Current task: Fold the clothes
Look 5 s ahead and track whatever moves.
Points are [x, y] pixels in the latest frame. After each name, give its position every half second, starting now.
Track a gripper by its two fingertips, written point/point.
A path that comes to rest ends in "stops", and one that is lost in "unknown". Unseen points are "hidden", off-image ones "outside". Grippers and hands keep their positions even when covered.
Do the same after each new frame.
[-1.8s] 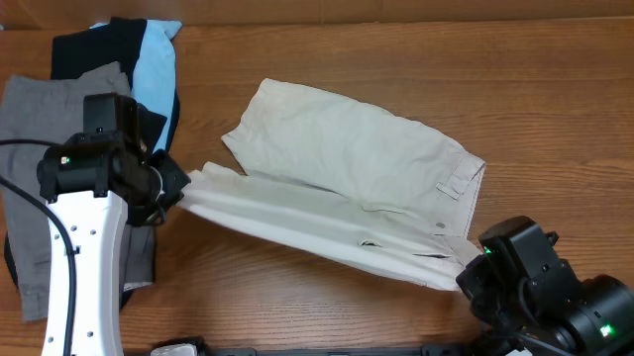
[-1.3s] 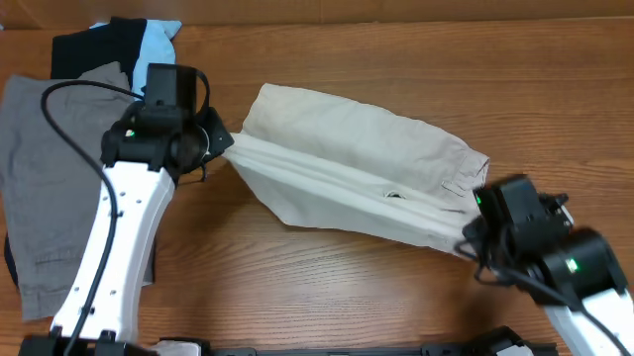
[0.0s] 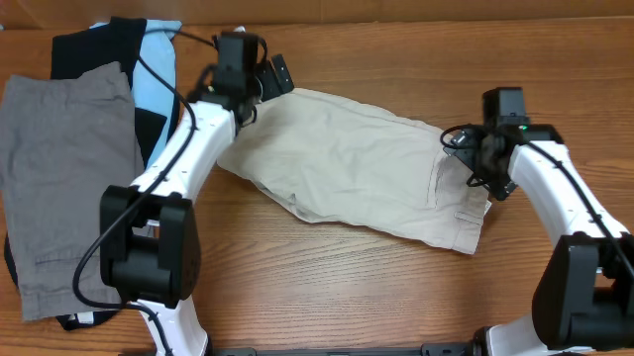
beige shorts: [357, 168] [357, 168] [357, 168] [358, 169] [361, 171] [364, 174] [384, 171] [359, 169] [336, 167] [329, 165] [325, 162]
robot's left gripper: [240, 85]/[282, 71] [225, 110]/[273, 108] [227, 100]/[270, 103] [235, 131]/[265, 134] [249, 135]/[250, 135] [252, 143]/[252, 144] [284, 160]/[284, 160] [286, 160]/[286, 160] [280, 159]/[294, 158] [230, 138]/[273, 130] [189, 98]/[233, 82]
robot's right gripper: [458, 153]/[493, 184] [461, 175]/[504, 197] [451, 204]/[483, 221] [444, 201]/[470, 219] [449, 209]/[456, 214] [467, 216]/[468, 218] [508, 188]/[510, 190] [403, 149]/[405, 149] [332, 158]/[334, 158] [320, 148]/[322, 148] [276, 159]/[314, 156]

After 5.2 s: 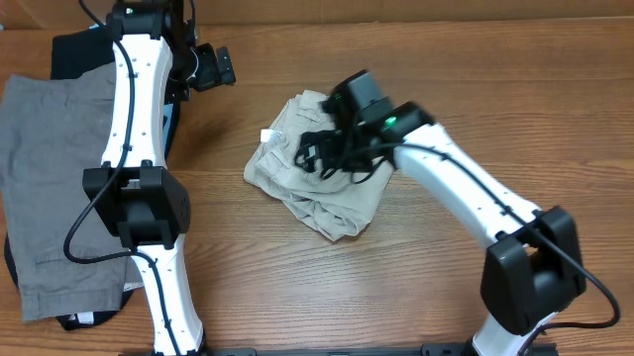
beige shorts: [325, 161] [325, 161] [335, 163] [367, 169] [411, 180] [422, 176] [432, 173] [468, 135] [476, 128] [479, 125] [486, 110]
robot's left gripper: [189, 97]/[233, 82] [189, 96]/[233, 80] [192, 95]/[236, 81] [209, 95]/[254, 83] [214, 93]/[259, 81] [214, 92]/[259, 81] [214, 90]/[259, 79] [219, 83]/[263, 72] [225, 73]/[270, 64] [225, 78]/[270, 68] [225, 80]/[269, 71]
robot's right gripper: [302, 161]/[342, 162] [348, 198]/[349, 198] [374, 199]/[374, 199] [426, 184]/[428, 185] [446, 149]/[467, 159] [381, 214]/[403, 221] [421, 210]/[440, 224] [492, 136]/[509, 151] [482, 108]/[516, 133] [443, 146]/[463, 157] [441, 155]/[461, 169]

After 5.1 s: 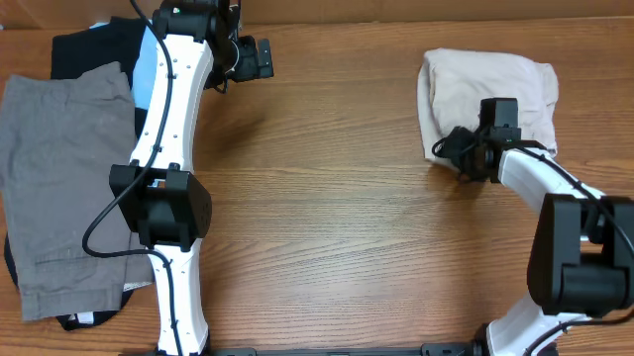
beige shorts: [487, 107] [513, 81] [523, 76] [521, 75] stops
robot's right gripper: [444, 146]/[463, 160] [479, 118]/[499, 131] [490, 116]/[519, 128] [475, 115]/[505, 125] [459, 119]/[498, 133] [501, 69]/[552, 86] [500, 100]/[553, 119] [493, 104]/[543, 123] [493, 96]/[543, 115] [497, 80]/[551, 97] [512, 108]/[570, 114]

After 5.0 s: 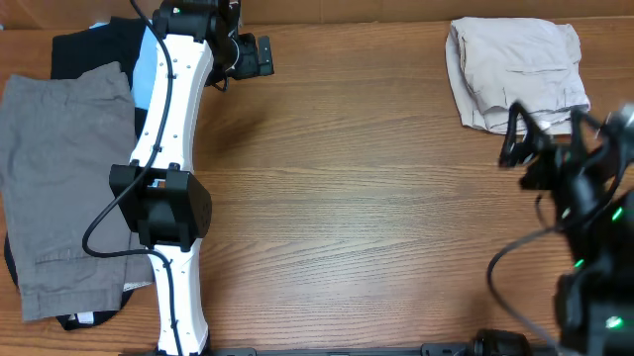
robot's left gripper: [225, 77]/[270, 68] [225, 77]/[269, 68] [225, 77]/[269, 68] [225, 77]/[270, 68] [225, 77]/[269, 68] [225, 77]/[269, 68] [231, 76]/[277, 69] [204, 48]/[258, 41] [155, 107]/[212, 107] [159, 187]/[215, 190] [171, 208]/[222, 210]
robot's right gripper: [512, 108]/[570, 114] [455, 178]/[500, 174] [450, 196]/[494, 195] [453, 200]/[496, 200] stops

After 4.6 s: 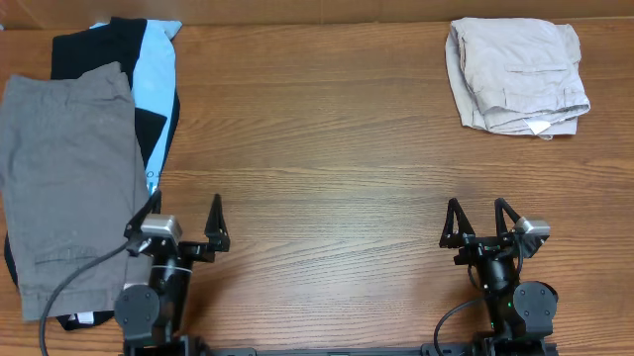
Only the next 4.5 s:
robot's left gripper: [162, 191]/[217, 195] [169, 209]/[221, 211] stops

